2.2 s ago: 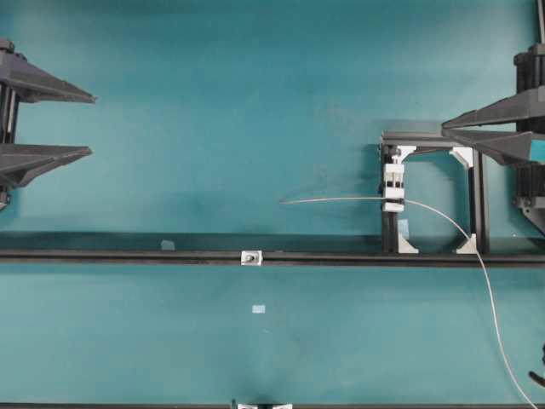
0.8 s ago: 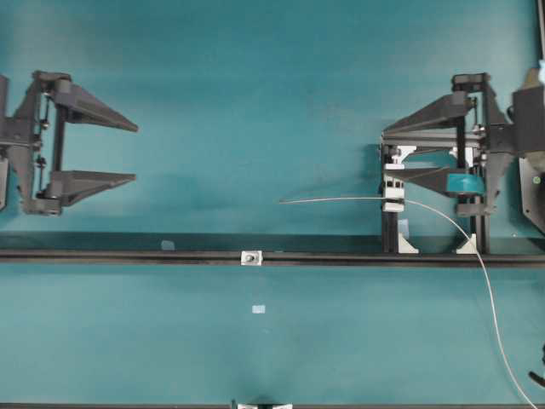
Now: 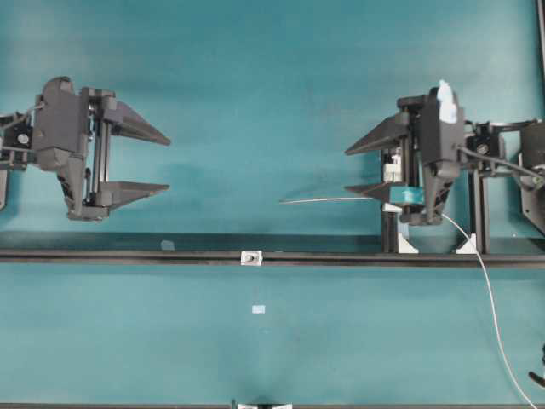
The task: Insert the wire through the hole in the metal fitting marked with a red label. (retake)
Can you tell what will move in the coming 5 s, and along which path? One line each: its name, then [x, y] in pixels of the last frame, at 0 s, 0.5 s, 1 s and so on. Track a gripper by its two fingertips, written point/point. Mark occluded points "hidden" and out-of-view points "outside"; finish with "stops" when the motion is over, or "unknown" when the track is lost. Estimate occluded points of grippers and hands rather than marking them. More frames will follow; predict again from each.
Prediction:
thin white wire: [460, 228] [460, 228] [460, 228] [460, 228] [460, 228] [459, 228] [457, 228] [440, 234] [428, 238] [430, 238] [434, 250]
robot's left gripper: [171, 145]/[169, 192] [173, 146]/[171, 193] [173, 146]/[171, 193] [173, 146]/[171, 193] [172, 147]/[170, 192] [172, 147]/[170, 192] [172, 147]/[170, 192] [172, 147]/[170, 192] [172, 145]/[170, 190] [185, 152]/[183, 198] [198, 176]/[192, 222]
robot's right gripper: [353, 194]/[355, 152] [339, 202]/[341, 162] [329, 205]/[331, 167] [320, 208]/[323, 170] [315, 208]/[318, 171] [316, 190]/[316, 187] [316, 189]/[316, 188] [321, 174]/[321, 172] [327, 165]/[327, 163] [329, 175]/[329, 173] [332, 201]/[332, 200]

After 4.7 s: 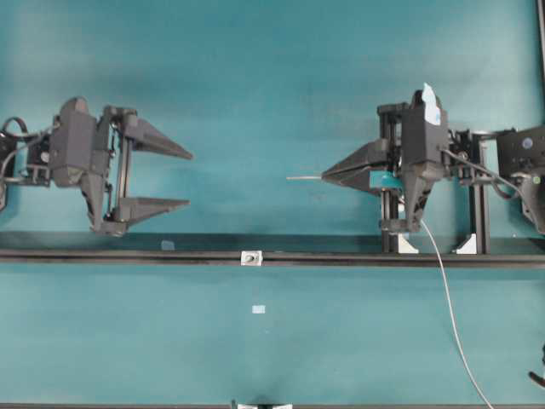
thin white wire: [432, 240] [435, 256] [428, 264] [420, 272] [413, 280] [411, 280] [410, 280] [408, 280] [406, 281] [404, 282] [399, 284]
robot's left gripper: [191, 160]/[188, 206] [201, 188]/[194, 234] [209, 210]/[199, 255] [217, 219]/[207, 263] [223, 222]/[215, 265] stops
robot's right gripper: [333, 180]/[333, 178] [331, 212]/[331, 211] [326, 253]/[326, 252] [322, 263]/[322, 262] [320, 263]/[320, 262] [319, 261]/[319, 260] [316, 262]/[316, 261] [314, 263]/[314, 262] [313, 264]/[313, 262] [308, 265]/[308, 264] [303, 263]/[303, 262]

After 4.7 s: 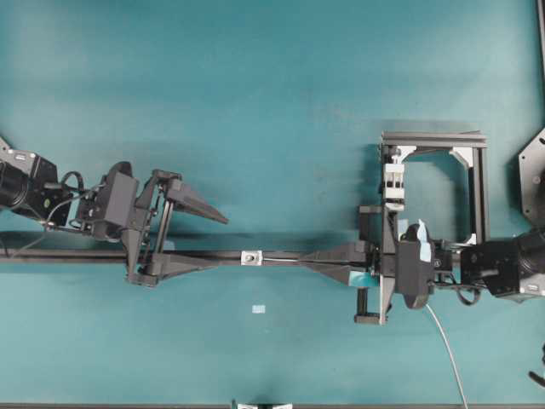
thin white wire: [404, 282] [396, 284] [388, 287] [380, 288] [374, 289] stops
robot's left gripper: [227, 223]/[218, 266] [227, 223]/[218, 266] [227, 223]/[218, 266] [229, 224]/[221, 266] [230, 225]/[221, 267] [229, 225]/[221, 267] [229, 227]/[221, 264] [232, 245]/[231, 251] [233, 249]/[233, 249] [233, 249]/[233, 249] [231, 255]/[231, 255]
robot's right gripper: [307, 264]/[307, 263] [299, 262]/[299, 261] [289, 260]/[290, 259] [281, 260]/[282, 258] [274, 261]/[274, 259] [270, 263]/[270, 261] [270, 262]/[270, 261] [270, 262]/[270, 261] [269, 262]/[270, 260] [270, 263]/[270, 261] [270, 269]/[271, 254]

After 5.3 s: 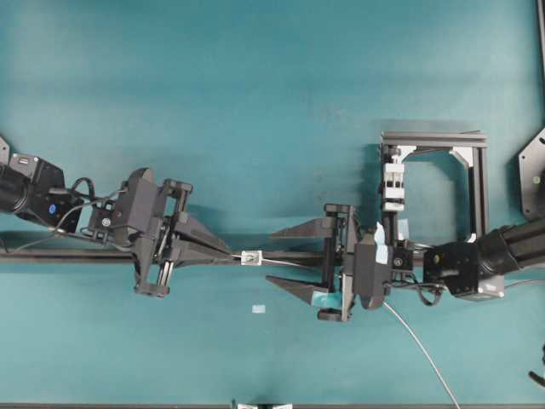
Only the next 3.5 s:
thin white wire: [370, 290] [343, 291] [324, 290] [321, 289] [318, 288] [315, 287] stops
robot's left gripper: [230, 257]/[230, 257] [211, 257]/[211, 257] [172, 247]/[172, 247] [134, 243]/[134, 243] [123, 241]/[123, 241] [133, 242]/[131, 247] [140, 226]/[127, 266] [144, 212]/[133, 253]

